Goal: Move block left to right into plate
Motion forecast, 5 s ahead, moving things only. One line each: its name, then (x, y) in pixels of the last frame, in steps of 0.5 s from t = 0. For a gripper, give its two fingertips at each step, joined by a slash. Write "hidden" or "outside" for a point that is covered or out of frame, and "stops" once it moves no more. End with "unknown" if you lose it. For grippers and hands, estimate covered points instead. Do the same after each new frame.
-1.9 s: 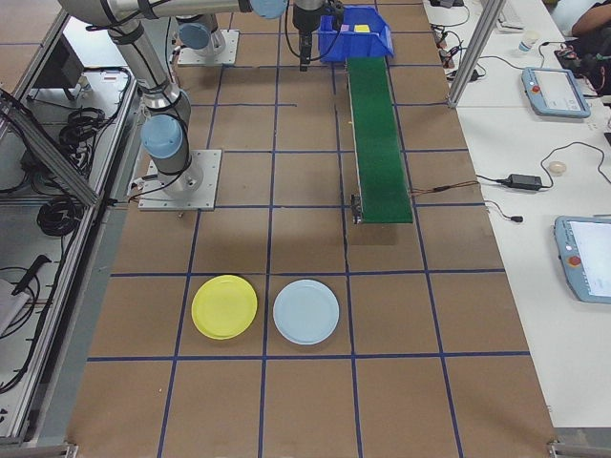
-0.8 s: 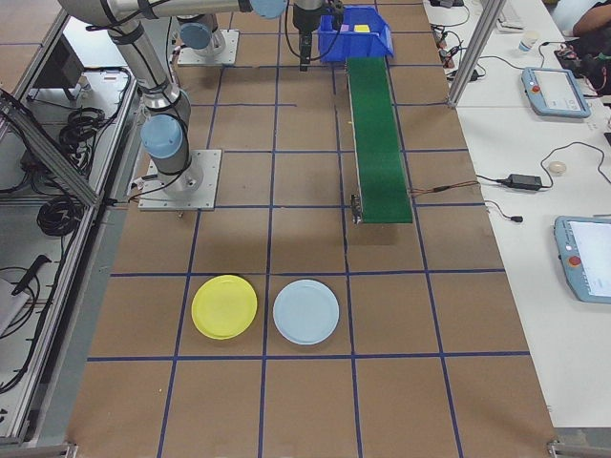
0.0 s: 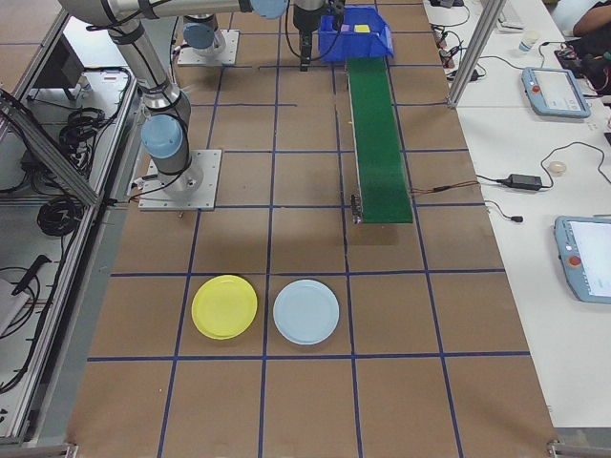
purple cube: (343, 30) (343, 30) (343, 30) hidden hidden hidden hidden (359, 31) (360, 41) (361, 54) (362, 67)
robot's left gripper: (343, 4)/(342, 17) (345, 11)/(344, 24) (346, 19)/(344, 31) (345, 27)/(343, 38) (345, 37)/(344, 42) (345, 31)/(345, 34) (354, 15)/(354, 19) (362, 25)/(363, 29) (363, 51)/(365, 57) (363, 53)/(366, 66) (366, 43)/(369, 56)
robot's right gripper: (304, 50)/(304, 70) (304, 49)/(304, 70) (304, 50)/(305, 71) (304, 51)/(305, 71) (310, 53)/(312, 73) (324, 51)/(326, 72) (319, 49)/(323, 68) (318, 50)/(321, 68) (320, 47)/(322, 66) stops

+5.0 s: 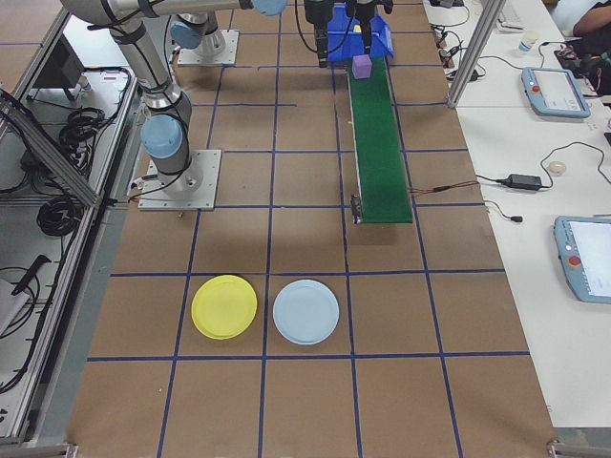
purple cube: (362, 67) (362, 72) (363, 78) (364, 83) (365, 88) (366, 94) (366, 100) (367, 104) hidden hidden hidden
yellow cube: (362, 31) (362, 31) (362, 31) (362, 30) (363, 30) (363, 30) hidden hidden hidden (360, 56) (360, 62)
robot's left gripper: (366, 44)/(369, 57) (368, 24)/(371, 37) (366, 15)/(368, 28) (362, 27)/(364, 39) (362, 39)/(362, 42) (365, 26)/(365, 28) (365, 11)/(366, 14) (364, 25)/(365, 28) (364, 46)/(365, 50) (358, 50)/(359, 63) (362, 47)/(363, 60)
robot's right gripper: (323, 48)/(324, 67) (323, 47)/(324, 66) (323, 46)/(324, 65) (323, 47)/(324, 66) (323, 47)/(324, 66) (324, 48)/(325, 67) (331, 55)/(332, 75) (359, 94)/(360, 115) (370, 149)/(374, 173) (375, 167)/(380, 193) (377, 165)/(382, 191)

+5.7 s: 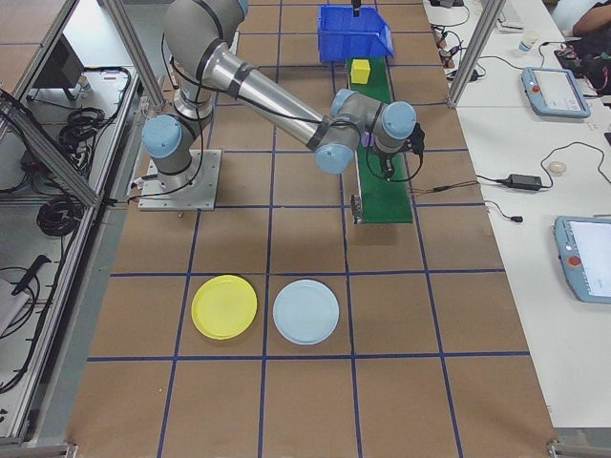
purple cube: (369, 136) (371, 143) (372, 149) (374, 162) (378, 183) (381, 203) (355, 244) (328, 284) (308, 314) stops
yellow cube: (360, 71) (361, 76) (361, 81) (362, 86) (363, 92) (364, 98) (364, 105) (365, 112) (366, 118) (367, 125) (368, 132)
robot's left gripper: (357, 9)/(359, 22) outside outside stops
robot's right gripper: (379, 147)/(384, 172) (379, 135)/(384, 160) (378, 134)/(382, 158) (374, 140)/(379, 162) (372, 162)/(376, 174) (380, 203)/(385, 215) (336, 272)/(340, 286) (308, 301)/(312, 324) (303, 304)/(305, 328) (304, 301)/(306, 326) (326, 274)/(330, 299)

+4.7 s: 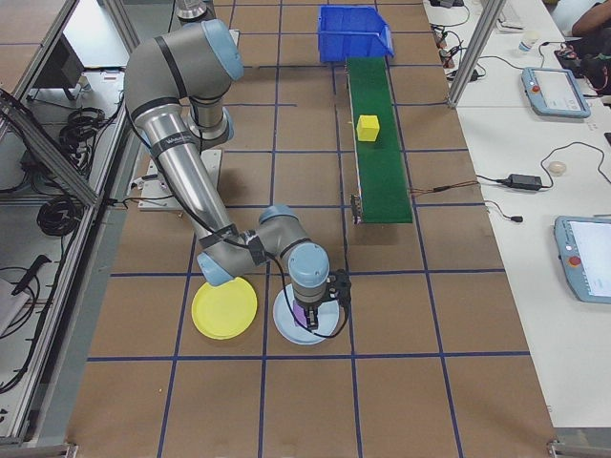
yellow cube: (368, 128) (368, 135) (370, 142) (371, 149) (374, 160) (377, 173) (370, 192) (322, 239) (274, 287) (244, 304) (233, 306)
robot's right gripper: (309, 297)/(312, 323) (341, 248)/(346, 272) (368, 182)/(372, 205) (377, 142)/(380, 167) (374, 139)/(378, 162) (372, 162)/(375, 173) (378, 190)/(382, 200) (314, 259)/(317, 272) (266, 292)/(268, 306) (242, 294)/(243, 313) (231, 290)/(231, 321)

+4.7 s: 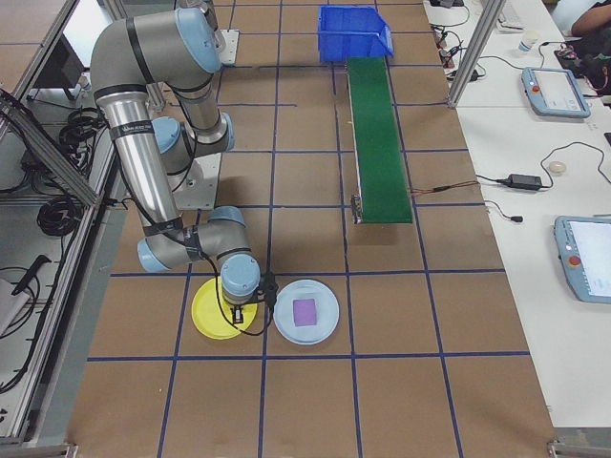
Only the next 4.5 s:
robot's right gripper: (236, 292)/(236, 316) (230, 291)/(230, 322) (235, 295)/(234, 327) (268, 275)/(269, 309) (292, 202)/(293, 233) (309, 161)/(315, 189) (332, 105)/(343, 129) (336, 62)/(340, 82) (333, 49)/(332, 68) (330, 47)/(329, 66)

